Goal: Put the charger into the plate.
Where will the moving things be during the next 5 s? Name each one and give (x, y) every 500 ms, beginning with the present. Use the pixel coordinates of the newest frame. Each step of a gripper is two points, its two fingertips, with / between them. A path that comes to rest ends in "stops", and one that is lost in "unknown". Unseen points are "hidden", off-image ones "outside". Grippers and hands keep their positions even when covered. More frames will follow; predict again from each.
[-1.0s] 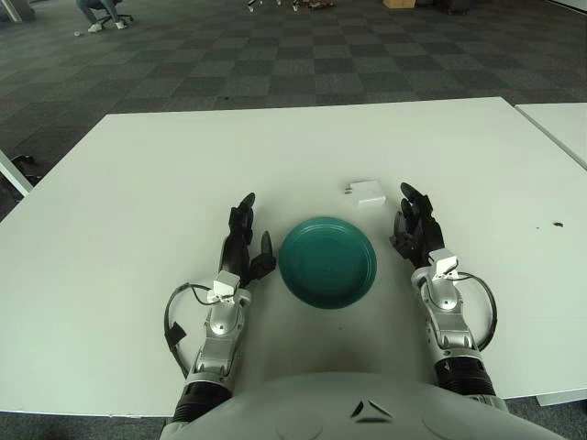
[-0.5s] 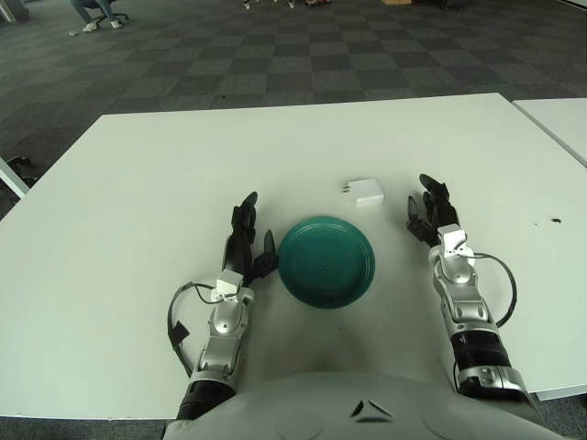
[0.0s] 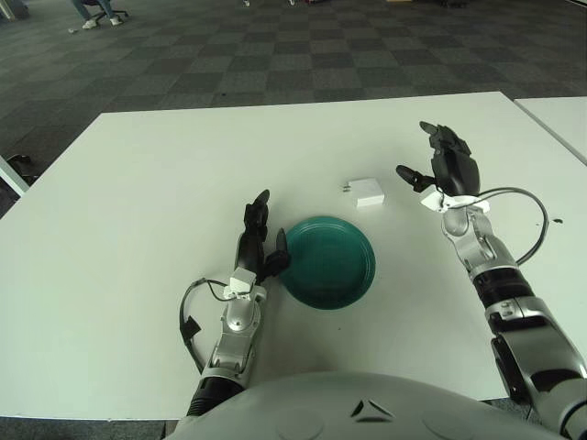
right gripper: (397, 168)/(421, 122) (383, 178)/(393, 129) (373, 186)/(375, 136) (363, 194)/(357, 143) (360, 200)/(354, 152) (360, 205)/(354, 161) (360, 211)/(355, 170) (362, 211)/(360, 175) (364, 214)/(361, 180) (367, 215)/(361, 181) (369, 206)/(363, 169)

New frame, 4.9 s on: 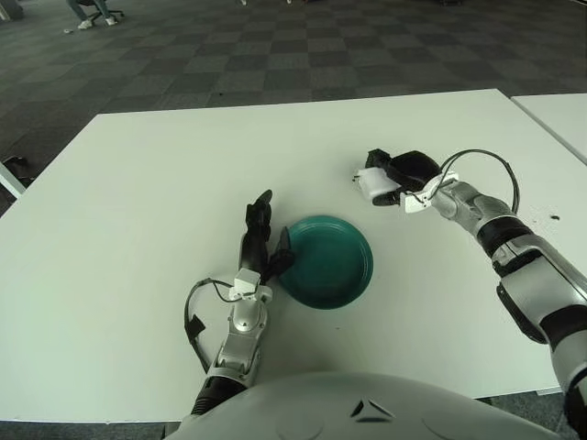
white charger: (377, 182) (351, 201) (326, 220) (330, 243) (332, 252) (334, 253) (321, 252) (310, 251) stops
left gripper: (285, 227)/(271, 191) (282, 227)/(267, 191) (279, 227)/(264, 191) (277, 228)/(262, 192) (277, 229)/(263, 192) (276, 230)/(263, 192) (271, 233)/(259, 197) (268, 239)/(256, 202) (269, 239)/(257, 203) (270, 242)/(258, 203) (268, 245)/(254, 205)
right gripper: (373, 202)/(369, 166) (350, 225)/(338, 184) (327, 247)/(307, 202) (338, 268)/(312, 227) (343, 277)/(312, 236) (346, 277)/(314, 237) (334, 268)/(297, 226) (330, 249)/(286, 192) (328, 245)/(288, 184) (366, 186)/(346, 122) (423, 206)/(422, 163)

